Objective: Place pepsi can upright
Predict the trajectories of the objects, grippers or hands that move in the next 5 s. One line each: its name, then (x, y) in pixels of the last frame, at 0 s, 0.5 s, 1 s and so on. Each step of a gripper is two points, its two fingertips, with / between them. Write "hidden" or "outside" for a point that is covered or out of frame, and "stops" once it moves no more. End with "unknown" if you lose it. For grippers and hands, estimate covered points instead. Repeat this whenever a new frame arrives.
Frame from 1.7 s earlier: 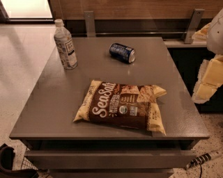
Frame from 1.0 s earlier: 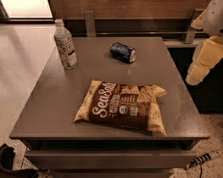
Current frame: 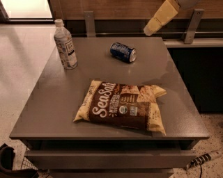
robot gripper with yellow fingers: (147, 33)/(167, 0) (134, 38)/(158, 6) (126, 39)/(152, 8) (122, 40)/(148, 10) (117, 43)/(145, 17) (114, 47)/(143, 23) (113, 50)/(140, 26) (111, 53)/(138, 30) (110, 56)/(136, 35) (110, 59)/(133, 41) (112, 59)/(129, 44)

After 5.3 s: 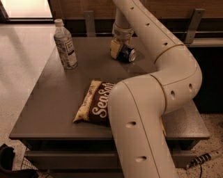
blue pepsi can: (123, 52) (122, 52) (122, 52) (124, 50) (131, 45) (136, 41) (138, 38) (133, 33) (129, 33) (127, 33) (128, 36)
robot gripper with yellow fingers: (114, 57)/(126, 46) (114, 57)/(125, 46) (113, 57)/(125, 46) (114, 55)/(126, 44) (120, 49)/(131, 39) (124, 45)/(134, 34) (125, 41)/(134, 32) (121, 36)/(129, 26) (118, 36)/(125, 25) (117, 36)/(124, 26) (118, 37)/(125, 28)

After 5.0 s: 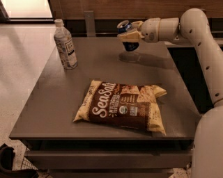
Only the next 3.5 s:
blue pepsi can: (128, 36) (128, 40) (127, 43) (128, 45) (130, 46) stops
robot gripper with yellow fingers: (118, 37)/(125, 28) (118, 41)/(124, 32) (118, 43)/(124, 34) (119, 45)/(125, 36) (121, 47)/(128, 38) stops

